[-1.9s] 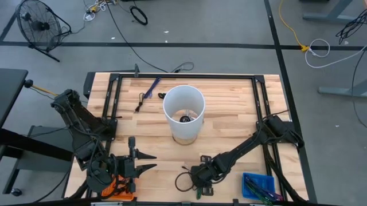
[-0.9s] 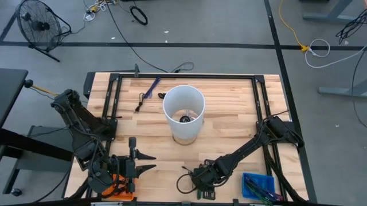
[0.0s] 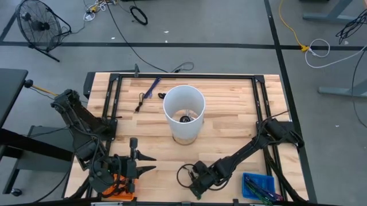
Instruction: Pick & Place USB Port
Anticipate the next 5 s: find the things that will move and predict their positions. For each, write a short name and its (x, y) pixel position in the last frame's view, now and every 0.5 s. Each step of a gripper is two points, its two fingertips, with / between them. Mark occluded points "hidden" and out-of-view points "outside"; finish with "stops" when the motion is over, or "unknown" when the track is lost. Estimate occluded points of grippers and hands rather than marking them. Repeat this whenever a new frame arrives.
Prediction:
green coiled cable: (200, 187) (204, 190) (214, 182) (235, 180) (258, 193) hidden hidden hidden hidden hidden (262, 192)
robot's right gripper: (196, 185)/(201, 180) (204, 186)/(207, 183) (208, 178)/(208, 178) (229, 175)/(229, 175) (256, 185)/(256, 185) (269, 190)/(269, 190) (263, 196)/(263, 196) (263, 194)/(263, 194) (262, 197)/(262, 196) (258, 194)/(261, 189) (257, 196)/(261, 189)

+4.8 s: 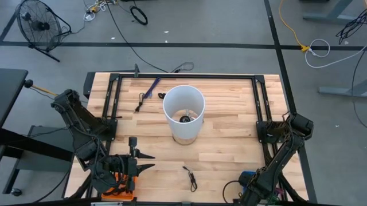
robot's right gripper: (257, 196)/(262, 188) (258, 194)/(261, 188) (226, 193)/(229, 188) (197, 179)/(200, 175) (191, 178)/(194, 174) (191, 179)/(194, 175) (189, 177)/(189, 177) (187, 176)/(187, 176) (191, 187)/(192, 183) (187, 184)/(189, 177) (187, 183)/(189, 176)

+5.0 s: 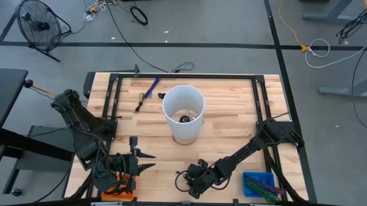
black USB cable: (189, 179) (189, 179) (184, 167) (181, 160) (179, 161) (176, 162) (178, 163) (164, 169) (146, 176) (121, 185) (118, 187)
robot's left gripper: (156, 158)/(155, 164) (155, 158)/(155, 164) (158, 158)/(158, 164) (164, 153)/(165, 160) (170, 157)/(169, 164) (174, 156)/(173, 162) (176, 160)/(176, 161) (174, 163)/(174, 163) (151, 175)/(151, 175) (123, 183)/(123, 183) (112, 183)/(112, 183)
robot's right gripper: (187, 183)/(189, 176) (190, 178)/(190, 177) (183, 167)/(183, 166) (182, 156)/(182, 155) (179, 163)/(179, 162) (177, 162)/(177, 161) (176, 161)/(176, 160) (177, 166)/(176, 158) stops

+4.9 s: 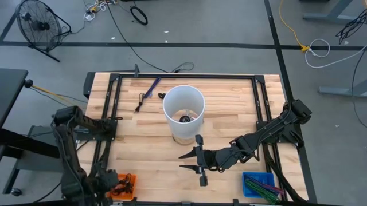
robot's left gripper: (113, 183)/(113, 183) (112, 182)/(112, 183) (111, 165)/(111, 167) (135, 133)/(135, 133) (130, 107)/(130, 107) (135, 100)/(136, 100) (137, 100)/(137, 100) (137, 100)/(141, 102) (139, 99)/(144, 101) (140, 103)/(143, 104) (140, 109)/(140, 110)

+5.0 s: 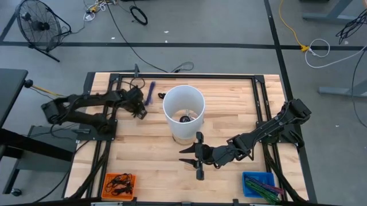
black USB cable: (139, 108) (136, 121) (132, 145) (120, 175) (118, 183) stops
robot's left gripper: (140, 109)/(140, 110) (137, 121)/(138, 121) (133, 148)/(133, 148) (124, 180)/(124, 180) (118, 190)/(118, 191) (118, 187)/(118, 191) (119, 187)/(119, 190) (120, 187)/(118, 193) (137, 174)/(136, 181) (143, 116)/(146, 120) (149, 98)/(152, 101)

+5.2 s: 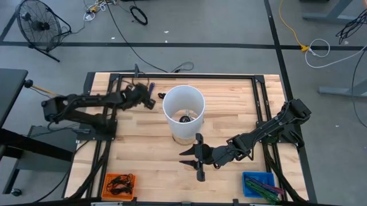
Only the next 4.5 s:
purple coiled cable: (149, 95) (149, 95) (150, 95) (151, 93) (149, 95) (144, 107) (149, 136) (162, 156) (172, 162) (176, 161)
robot's left gripper: (146, 93)/(149, 95) (146, 90)/(149, 91) (148, 97)/(151, 98) (150, 98)/(151, 98) (147, 92)/(148, 93) (142, 110)/(142, 110) (146, 140)/(146, 141) (157, 157)/(157, 158) (171, 163)/(171, 164) (173, 162)/(173, 163)
robot's right gripper: (180, 161)/(180, 155) (179, 158)/(180, 152) (179, 158)/(180, 152) (179, 158)/(180, 152) (180, 158)/(180, 152) (180, 158)/(180, 152) (180, 159)/(181, 153) (177, 160)/(177, 153) (174, 168)/(173, 161) (173, 163)/(173, 160)

